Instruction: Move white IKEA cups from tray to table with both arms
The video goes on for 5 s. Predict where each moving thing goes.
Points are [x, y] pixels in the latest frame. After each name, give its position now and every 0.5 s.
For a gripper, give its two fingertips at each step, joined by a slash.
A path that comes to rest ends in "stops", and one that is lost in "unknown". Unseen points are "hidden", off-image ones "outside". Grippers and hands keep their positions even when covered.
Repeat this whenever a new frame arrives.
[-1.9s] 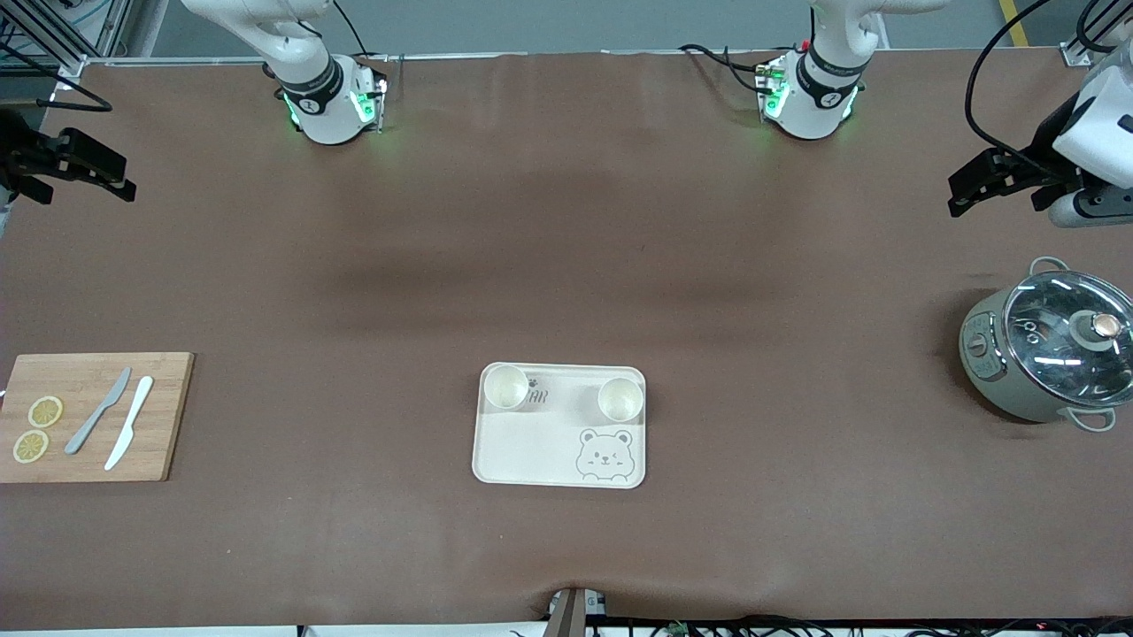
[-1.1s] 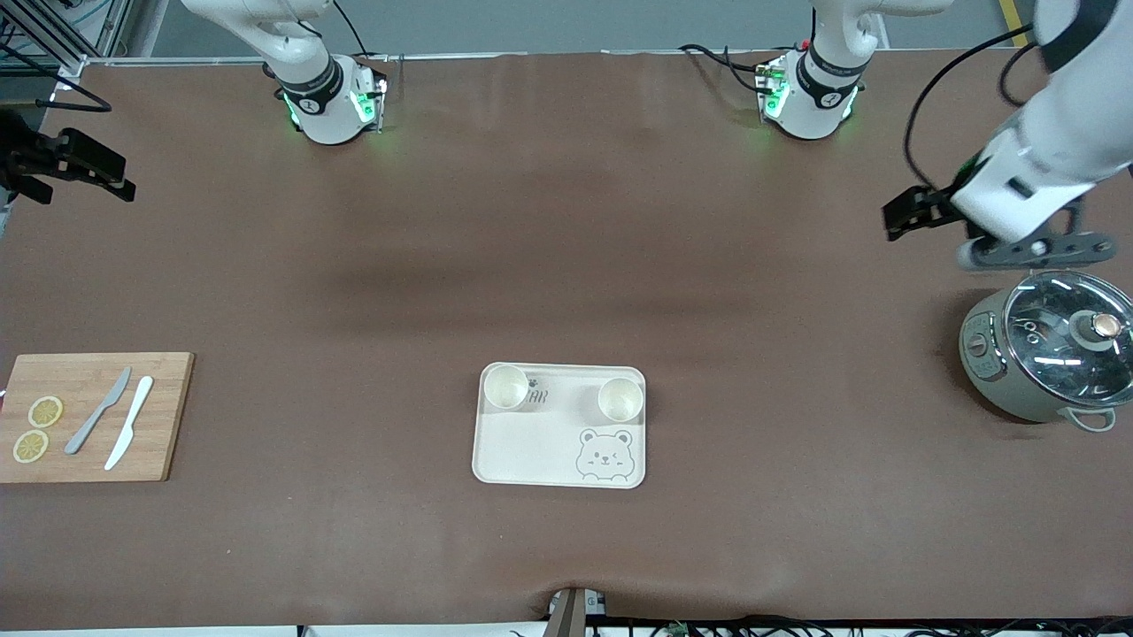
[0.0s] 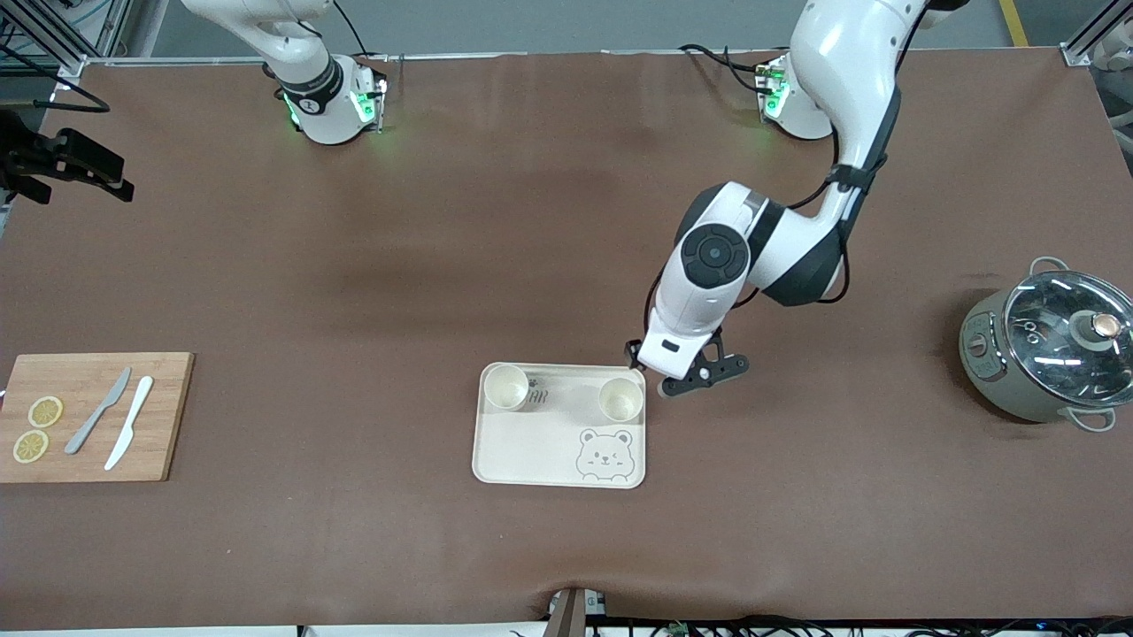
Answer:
white cup: [620, 398] [620, 398] [621, 400] [636, 413] [737, 414] [824, 409] [845, 408] [830, 402] stops
robot's left gripper: [641, 366]/[683, 352] [626, 400]/[662, 386] [634, 401]/[638, 399] [644, 416]/[646, 415] [763, 411]/[764, 410] [845, 408]/[847, 407] [855, 404]/[857, 403] [833, 403]/[845, 396] [873, 400]/[920, 383] [924, 355]/[979, 335] [961, 305]/[1025, 287]
robot's right gripper: [53, 197]/[130, 195] [43, 198]/[119, 197] [52, 204]/[128, 200] [123, 252]/[191, 240] [217, 326]/[277, 318] [289, 371]/[340, 376] [390, 377]/[437, 392] [443, 371]/[486, 389] [470, 369]/[506, 384] [494, 375]/[497, 376] [479, 371]/[480, 372]

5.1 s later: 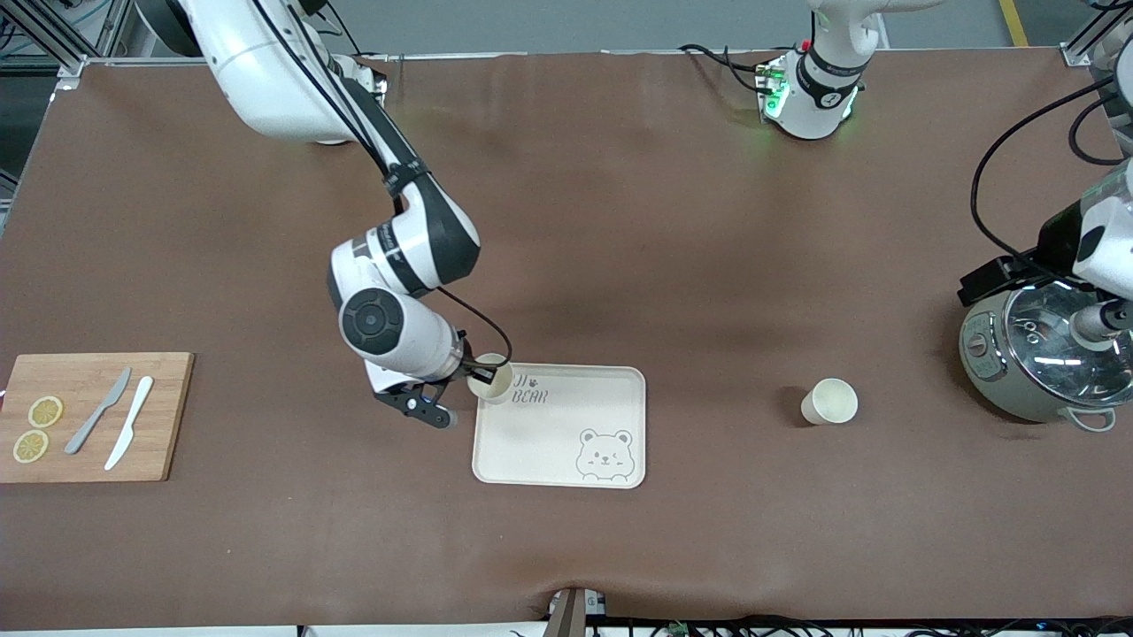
white cup: [490, 377] [384, 347] [307, 326] [291, 320] [275, 314] [265, 310] stops
robot's left gripper: [964, 301]/[1030, 283] [994, 249]/[1067, 234] [991, 224]/[1068, 216] [991, 211]/[1068, 203] [991, 213]/[1069, 206] [991, 215]/[1068, 208] [987, 215]/[1065, 208] [969, 214]/[1047, 210] [963, 215]/[1040, 211] [958, 215]/[1035, 212] [946, 215]/[1023, 213]
robot's right gripper: [475, 369]/[476, 370] [357, 340]/[358, 340] [250, 308]/[252, 308] [228, 307]/[229, 307] [248, 307]/[249, 307] [238, 305]/[239, 306] [242, 306]/[243, 306] [225, 309]/[248, 311] [150, 338]/[203, 338] [99, 317]/[167, 309] [41, 207]/[118, 200]

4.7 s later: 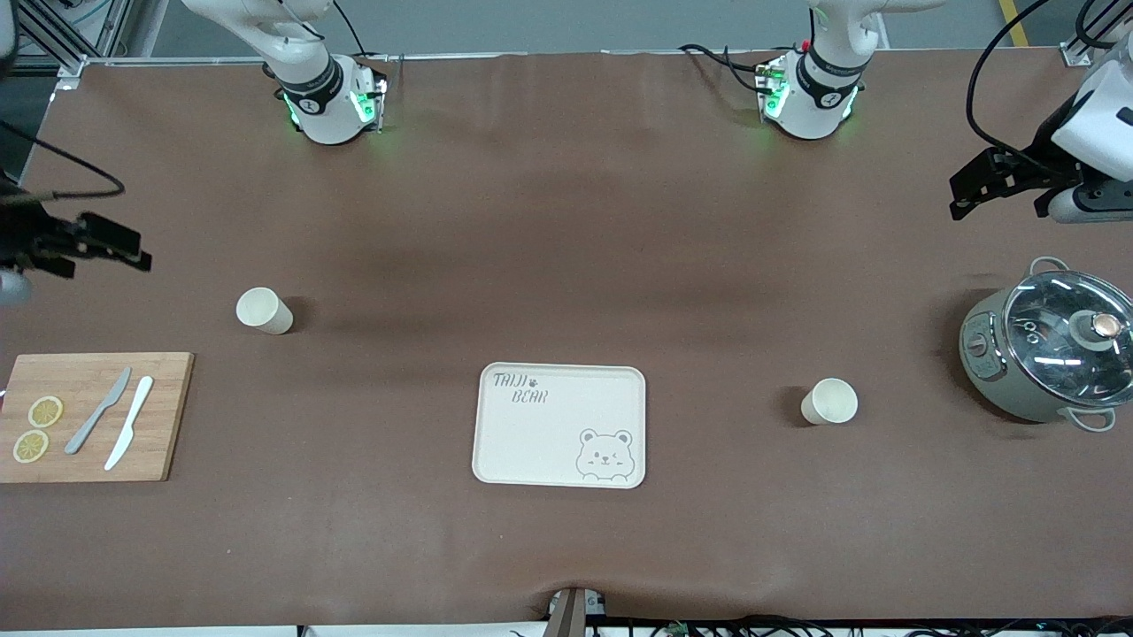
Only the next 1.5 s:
robot's right gripper: [78, 274]/[149, 267] [33, 180]/[111, 173] [59, 178]/[135, 172] [51, 178]/[127, 172]

